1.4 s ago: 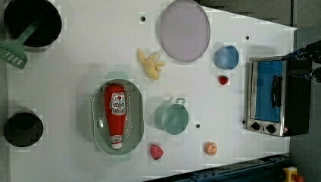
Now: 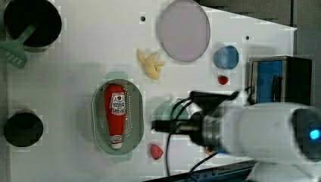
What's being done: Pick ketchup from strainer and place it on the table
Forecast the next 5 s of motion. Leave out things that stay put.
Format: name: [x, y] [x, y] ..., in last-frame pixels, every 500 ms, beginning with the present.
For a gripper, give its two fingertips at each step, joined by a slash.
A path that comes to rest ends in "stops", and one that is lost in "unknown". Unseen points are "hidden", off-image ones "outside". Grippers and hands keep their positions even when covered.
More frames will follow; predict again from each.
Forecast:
red ketchup bottle: [115, 114] [115, 114] [115, 114] [115, 114] [115, 111] [119, 110] [152, 99] [200, 81] [228, 82] [239, 86] [213, 85]
small dark red strawberry: [223, 80] [223, 80] [223, 80] [223, 80] [223, 80] [223, 80] [223, 80] [223, 80] [223, 80] [223, 80] [227, 74]
black robot gripper: [151, 125]/[168, 127] [127, 124]/[144, 125] [110, 123]/[129, 124] [105, 123]/[125, 122] [105, 117]/[123, 117] [109, 114]/[127, 115] [140, 102]/[159, 105] [186, 81]/[205, 84] [216, 80]/[232, 89] [229, 84]/[241, 96] [223, 90]/[236, 104]

